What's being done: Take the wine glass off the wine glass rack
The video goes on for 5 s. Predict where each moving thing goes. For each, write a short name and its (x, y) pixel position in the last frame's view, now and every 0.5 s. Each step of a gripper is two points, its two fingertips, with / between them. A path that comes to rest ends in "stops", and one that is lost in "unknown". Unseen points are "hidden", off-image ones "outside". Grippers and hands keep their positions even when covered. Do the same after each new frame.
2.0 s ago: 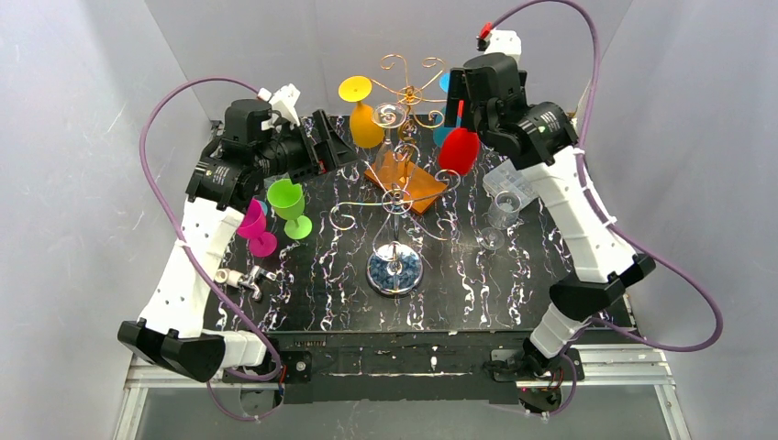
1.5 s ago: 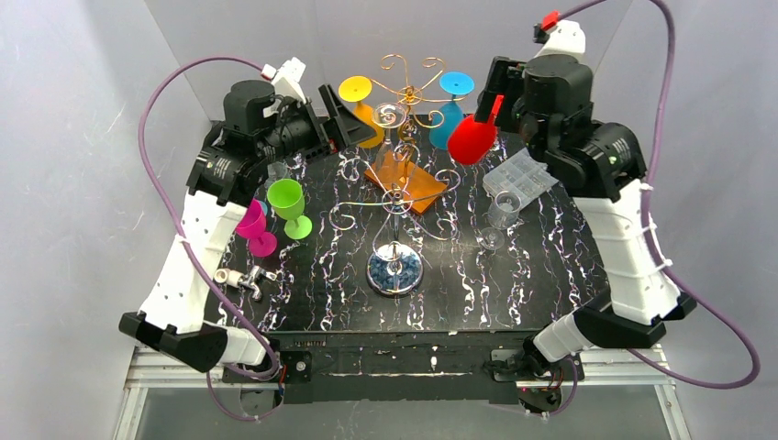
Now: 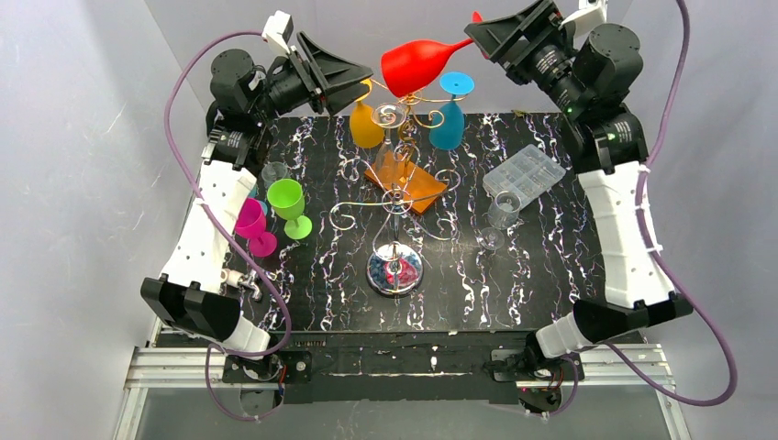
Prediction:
red wine glass: (425, 62) (419, 66) (415, 69) (414, 69) (400, 79) (359, 110) (317, 141) (282, 179) (280, 240) (289, 262) (291, 265)
robot's left gripper: (368, 86)/(371, 71) (368, 87)/(371, 72) (385, 79)/(387, 66) (397, 68)/(397, 64) (398, 62)/(398, 61) (389, 66)/(389, 64) (364, 71)/(365, 70) (298, 138)/(300, 138) (281, 211)/(283, 211) (297, 250)/(299, 250) (304, 258)/(306, 258)
robot's right gripper: (470, 27)/(488, 43) (466, 30)/(472, 49) (464, 32)/(469, 51) (463, 35)/(466, 54) (464, 41)/(470, 61) (463, 57)/(476, 75) (468, 72)/(488, 88) (465, 86)/(492, 99) (467, 84)/(499, 94) (461, 95)/(495, 103) (464, 95)/(500, 101)

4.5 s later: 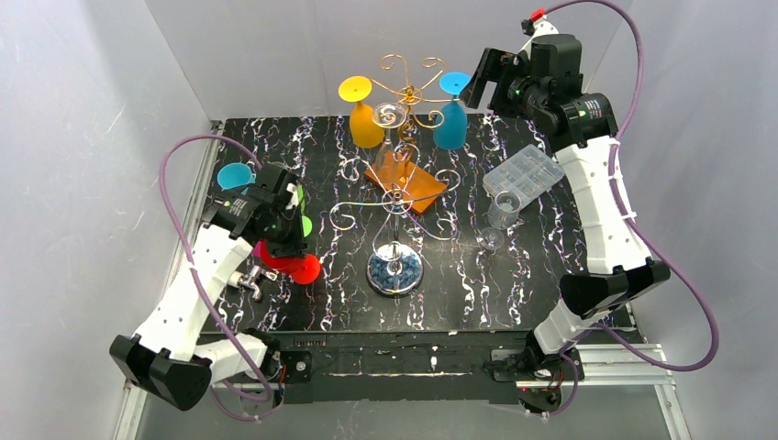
robot's left gripper: (301, 256)/(303, 255) (304, 261)/(306, 261) (302, 260)/(311, 259) (287, 242)/(314, 238) (271, 218)/(314, 214) (269, 212)/(313, 208) stops
robot's right gripper: (464, 94)/(499, 102) (463, 95)/(499, 102) (463, 96)/(499, 102) (452, 96)/(488, 98) (441, 90)/(480, 84) (437, 87)/(474, 79) (441, 85)/(478, 78) stops

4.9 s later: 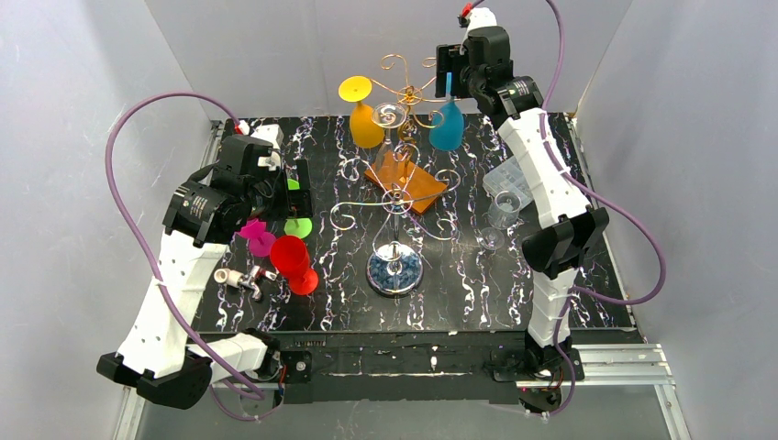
blue wine glass: (447, 115) (452, 115) (455, 115) (450, 120) (440, 118) (439, 112) (445, 107) (463, 103) (494, 92) (487, 78) (452, 67)
robot's left gripper: (271, 208)/(314, 205) (271, 206)/(314, 204) (274, 206)/(317, 203) (275, 204)/(318, 201) (275, 204)/(318, 201) (278, 203)/(320, 201) (280, 201)/(322, 199) (286, 182)/(328, 179) (335, 130)/(369, 120) (386, 103)/(407, 84) (387, 84)/(395, 60)
robot's right gripper: (440, 82)/(472, 79) (445, 82)/(477, 79) (452, 75)/(486, 73) (444, 87)/(476, 84) (433, 79)/(464, 76) (430, 76)/(461, 73) (439, 71)/(471, 68) (462, 66)/(495, 64) (504, 47)/(544, 51) (504, 31)/(541, 41) (472, 19)/(500, 31)

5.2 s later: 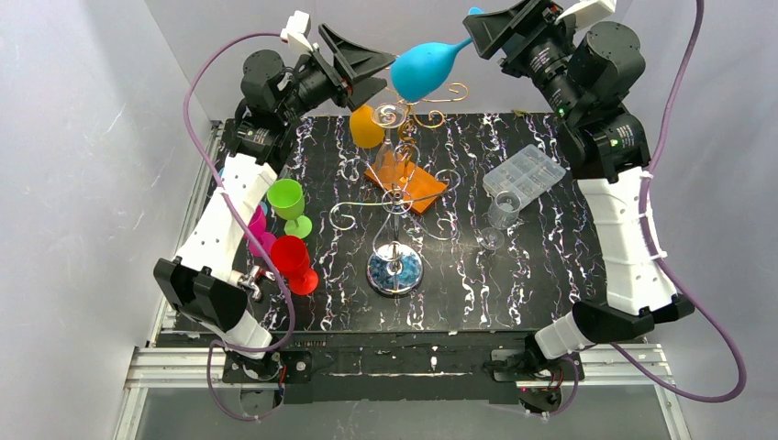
blue wine glass: (434, 63) (420, 60) (419, 56) (418, 60) (401, 64) (295, 74) (282, 115) (296, 142) (307, 156) (313, 163) (316, 168)
robot's left gripper: (386, 82)/(393, 58) (389, 70)/(388, 55) (387, 61)/(386, 56) (391, 57)/(390, 56) (370, 50)/(370, 49) (284, 76)/(285, 75) (295, 119)/(297, 118) (311, 137)/(313, 137) (318, 147)/(320, 147) (324, 155)/(325, 154) (323, 154)/(327, 153)
robot's right gripper: (471, 18)/(498, 30) (463, 10)/(482, 25) (471, 9)/(477, 27) (468, 16)/(473, 33) (471, 34)/(488, 53) (482, 55)/(510, 72) (485, 64)/(515, 79) (483, 68)/(513, 83) stops

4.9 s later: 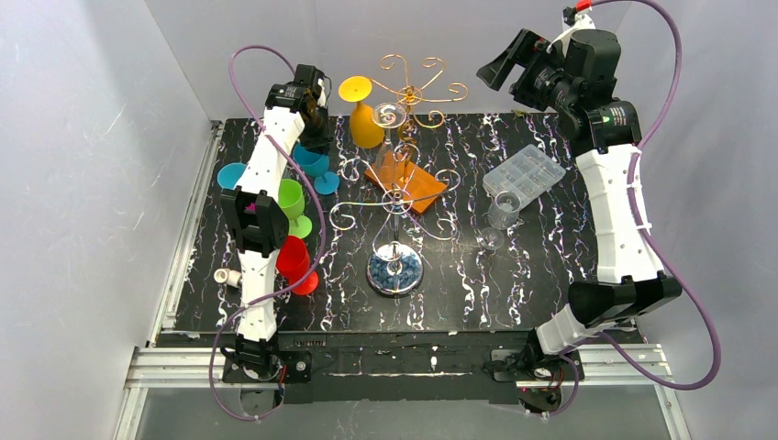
robot's left gripper: (323, 154)/(326, 154) (322, 154)/(328, 153) (321, 146)/(331, 144) (296, 119)/(324, 112) (299, 100)/(338, 90) (328, 91)/(368, 88) (333, 93)/(372, 90) (340, 90)/(374, 87) (344, 90)/(373, 87) (345, 86)/(374, 83) (347, 82)/(377, 80)

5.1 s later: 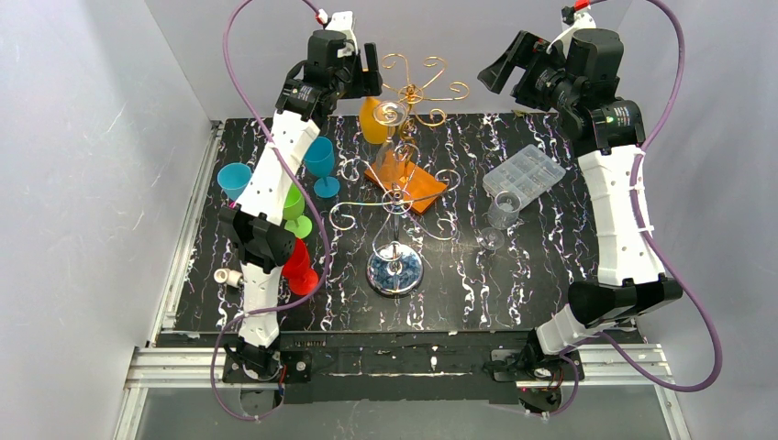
yellow wine glass: (373, 109) (368, 108) (373, 103) (376, 108) (377, 111) (372, 116) (348, 117) (314, 93) (352, 70) (382, 62) (395, 66)
robot's left gripper: (351, 83)/(380, 81) (344, 84)/(373, 82) (350, 77)/(379, 75) (353, 86)/(382, 84) (356, 85)/(385, 84) (347, 93)/(376, 92) (325, 102)/(357, 102) (280, 96)/(317, 95) (280, 54)/(314, 45) (315, 44)/(331, 24) (337, 45)/(345, 24)
robot's right gripper: (483, 74)/(515, 86) (483, 74)/(515, 87) (483, 75)/(515, 86) (483, 75)/(515, 86) (483, 75)/(515, 86) (481, 75)/(514, 86) (476, 76)/(508, 87) (437, 82)/(468, 90) (398, 77)/(420, 86) (415, 63)/(426, 75) (418, 55)/(421, 65)

